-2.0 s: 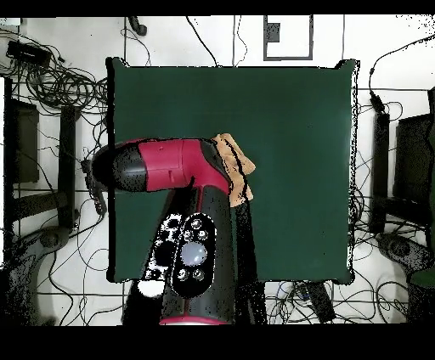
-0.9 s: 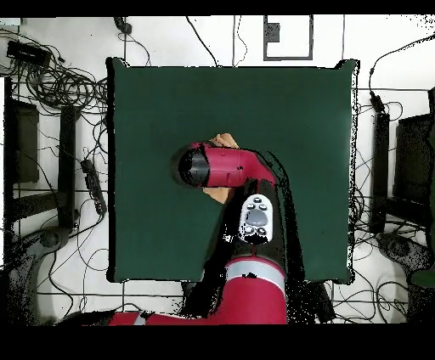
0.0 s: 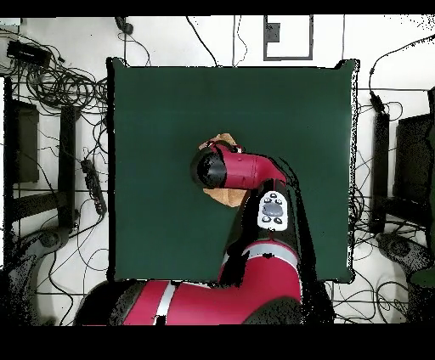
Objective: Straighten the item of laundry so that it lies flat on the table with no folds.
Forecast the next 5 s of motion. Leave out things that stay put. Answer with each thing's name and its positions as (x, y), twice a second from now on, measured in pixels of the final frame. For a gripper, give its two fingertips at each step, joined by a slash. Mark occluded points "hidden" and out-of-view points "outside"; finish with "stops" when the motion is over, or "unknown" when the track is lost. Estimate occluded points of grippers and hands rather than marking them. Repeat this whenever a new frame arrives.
tan cloth: (226, 170) (226, 168) (226, 168) (226, 168) (226, 167) (227, 166) (227, 161) (227, 153) (227, 150) stops
gripper: (225, 144)/(238, 147) (225, 141)/(237, 143) (227, 140)/(227, 140) (227, 140)/(227, 140) (227, 138)/(240, 140) (227, 137)/(239, 140) (228, 129)/(237, 131) (230, 121)/(230, 121) (229, 120)/(229, 120) (227, 119)/(239, 121) (227, 119)/(239, 121)

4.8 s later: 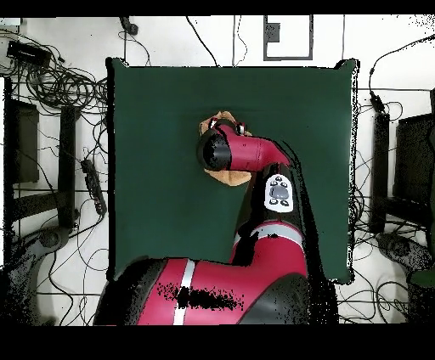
gripper: (227, 119)/(239, 121) (227, 119)/(239, 121) (221, 122)/(233, 125) (194, 128)/(207, 129) (192, 119)/(205, 120) (191, 109)/(204, 110) (191, 109)/(204, 110) (189, 115)/(202, 116) (188, 110)/(202, 112) (197, 116)/(210, 118) (197, 122)/(210, 124)

